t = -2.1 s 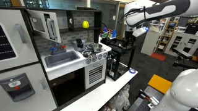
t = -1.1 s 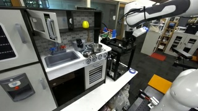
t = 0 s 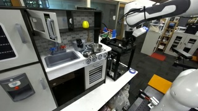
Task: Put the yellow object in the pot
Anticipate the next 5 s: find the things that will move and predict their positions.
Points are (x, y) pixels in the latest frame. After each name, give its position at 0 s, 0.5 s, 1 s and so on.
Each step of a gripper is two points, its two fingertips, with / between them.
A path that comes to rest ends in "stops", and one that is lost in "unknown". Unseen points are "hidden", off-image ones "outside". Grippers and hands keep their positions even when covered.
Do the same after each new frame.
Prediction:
gripper: (132, 47)/(126, 50) (132, 46)/(126, 50) (125, 41)/(119, 44) (116, 38)/(111, 43) (112, 34)/(110, 41) (108, 27)/(104, 35) (109, 24)/(102, 30) (106, 22)/(98, 26) (100, 21)/(92, 24) (96, 23)/(88, 25) (96, 22)/(88, 25)

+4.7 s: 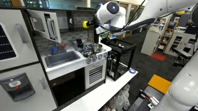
gripper: (96, 23)/(88, 25) (96, 22)/(88, 25) (97, 22)/(89, 25) (94, 21)/(85, 23) (92, 22)/(84, 23) (91, 21)/(83, 22) (90, 22)/(82, 23) (90, 22)/(82, 23) (88, 23)/(82, 23) (87, 23)/(82, 23) (86, 21)/(81, 21)

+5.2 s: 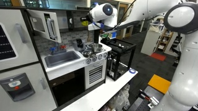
yellow toy fruit: (85, 22) (86, 22) (88, 25) (89, 25) (91, 26) (100, 24) (103, 27) (102, 29) (101, 32) (101, 35) (101, 37)
gripper: (87, 20)/(81, 21) (88, 20)/(83, 20) (90, 23)/(84, 23) (91, 22)/(86, 22) (92, 23)/(87, 23) (102, 22)/(96, 22) (105, 25)/(100, 25) (103, 28)/(98, 28) (102, 31)/(97, 31) (102, 34)/(97, 34) (102, 36)/(97, 36)

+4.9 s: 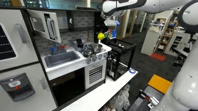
yellow toy fruit: (101, 36) (100, 38) (100, 39) (99, 40) (99, 41) (99, 42) (98, 44) (98, 45) (98, 45) (98, 46) (97, 47)
gripper: (102, 35)/(97, 36) (101, 37)/(97, 38) (101, 38)/(96, 39) (100, 39)/(96, 39) (100, 39)/(96, 40) (100, 41)/(95, 42) (100, 43)/(95, 43) (99, 44)/(95, 44) (99, 43)/(95, 44) (99, 44)/(95, 45) (98, 45)/(94, 46)

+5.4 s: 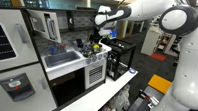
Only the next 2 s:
gripper: (98, 42)/(92, 44) (95, 37)/(89, 38) (94, 32)/(87, 33) (94, 26)/(87, 27) (100, 25)/(92, 25)

